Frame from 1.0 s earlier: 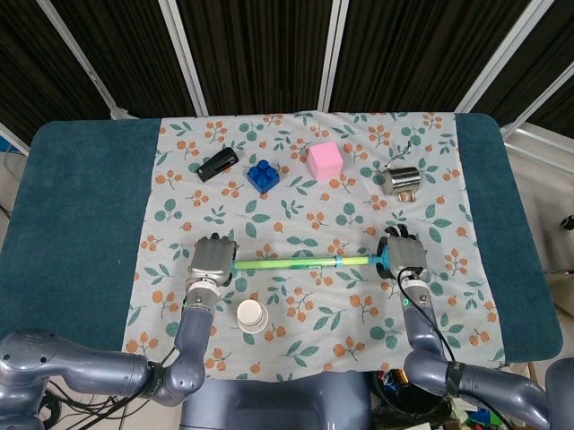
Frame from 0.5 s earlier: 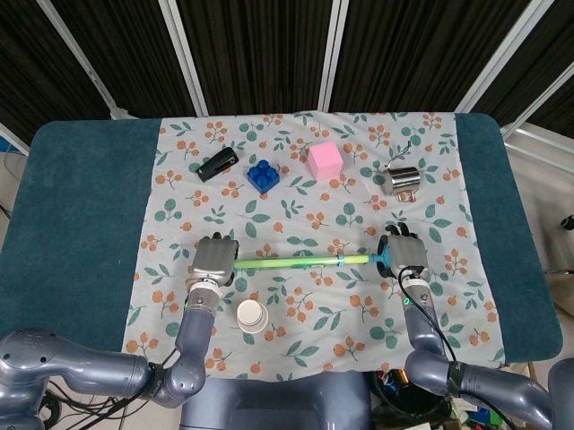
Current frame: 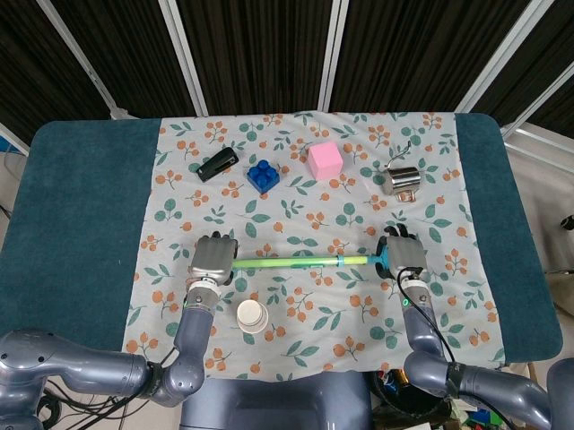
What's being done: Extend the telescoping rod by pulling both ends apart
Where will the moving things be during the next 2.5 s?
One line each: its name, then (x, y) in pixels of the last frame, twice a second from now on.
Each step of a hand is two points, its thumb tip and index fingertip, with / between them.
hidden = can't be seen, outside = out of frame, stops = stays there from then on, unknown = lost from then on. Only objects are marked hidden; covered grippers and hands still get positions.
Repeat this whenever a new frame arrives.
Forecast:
blue and green telescoping rod: (304, 262) (302, 259) (299, 252) (301, 248) (311, 252) (317, 261)
left robot hand: (232, 271)/(235, 251) (226, 269)/(230, 249) (195, 262)/(197, 245) (175, 262)/(177, 243) (173, 268)/(175, 236) (170, 274)/(170, 212)
right robot hand: (378, 264)/(378, 252) (382, 261)/(383, 249) (406, 254)/(408, 241) (430, 247)/(432, 235) (439, 252)/(443, 228) (440, 257)/(451, 204)

